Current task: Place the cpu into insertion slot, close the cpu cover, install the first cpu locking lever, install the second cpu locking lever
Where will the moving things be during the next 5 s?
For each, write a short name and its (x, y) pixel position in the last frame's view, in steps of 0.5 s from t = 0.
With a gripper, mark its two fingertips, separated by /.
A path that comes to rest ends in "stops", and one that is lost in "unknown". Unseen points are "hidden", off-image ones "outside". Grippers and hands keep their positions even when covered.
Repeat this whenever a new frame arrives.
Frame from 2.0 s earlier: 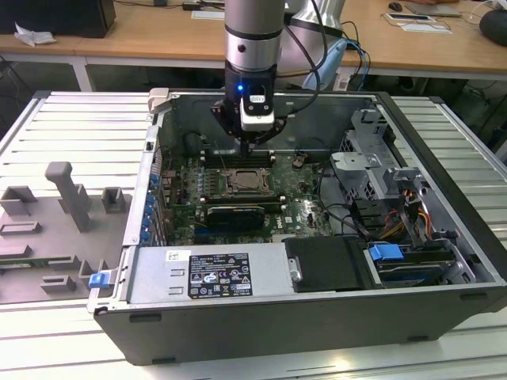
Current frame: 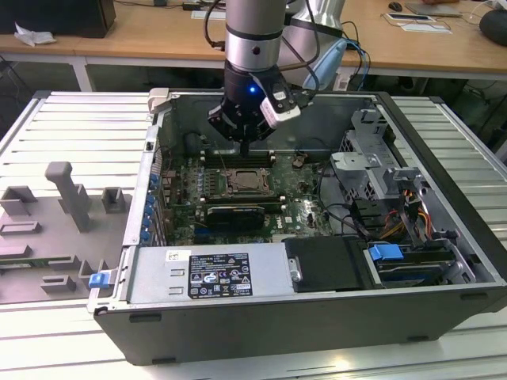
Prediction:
first metal CPU locking lever: (221, 158) (221, 158) (221, 158) (221, 158) (221, 158) (221, 158) (223, 157) (227, 157) (239, 161) (243, 162) (243, 162)
gripper: (243, 157)/(243, 157) (233, 157)/(233, 157) (224, 158)/(224, 158) (216, 157)/(216, 157) (212, 156)/(211, 156) (209, 154)/(209, 154) (211, 151)/(210, 151) (221, 151)/(221, 151) (238, 153)/(237, 153) (242, 153)/(242, 153) (242, 151)/(241, 151)

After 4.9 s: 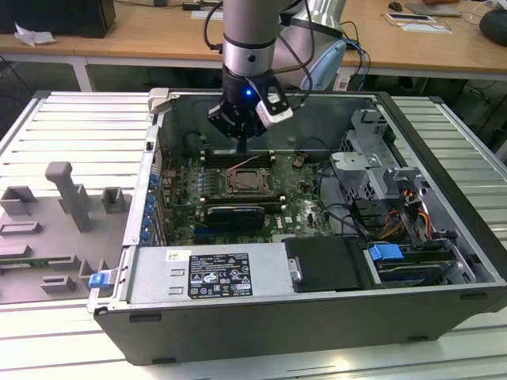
gripper: (242, 151)/(241, 151) (242, 153)/(242, 153) (245, 156)/(245, 156) (245, 157)/(245, 157) (247, 158)/(247, 158) (250, 159)/(249, 159) (251, 160)/(251, 160) (252, 163)/(252, 163) stops

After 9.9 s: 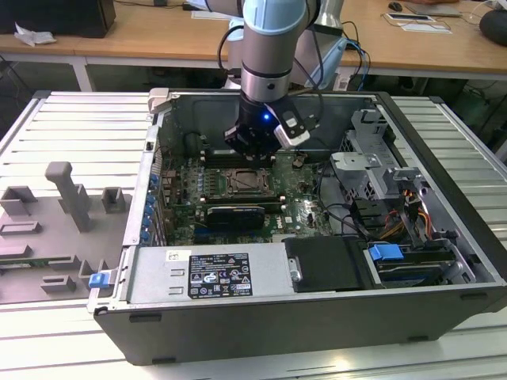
gripper: (255, 168)/(255, 168) (255, 165)/(255, 165) (256, 166)/(255, 166) (256, 169)/(256, 169) (257, 164)/(256, 164) (257, 164)/(256, 164) (257, 167)/(257, 167) (258, 173)/(258, 173) (259, 175)/(258, 175) (259, 178)/(259, 178) (259, 182)/(259, 182)

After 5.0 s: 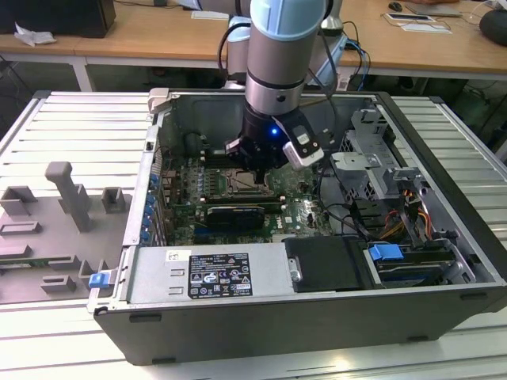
gripper: (259, 182)/(259, 182) (258, 185)/(258, 185) (251, 186)/(250, 186) (244, 187)/(244, 187) (239, 191)/(239, 191) (236, 195)/(236, 195) (231, 195)/(231, 195) (229, 197)/(229, 197) stops

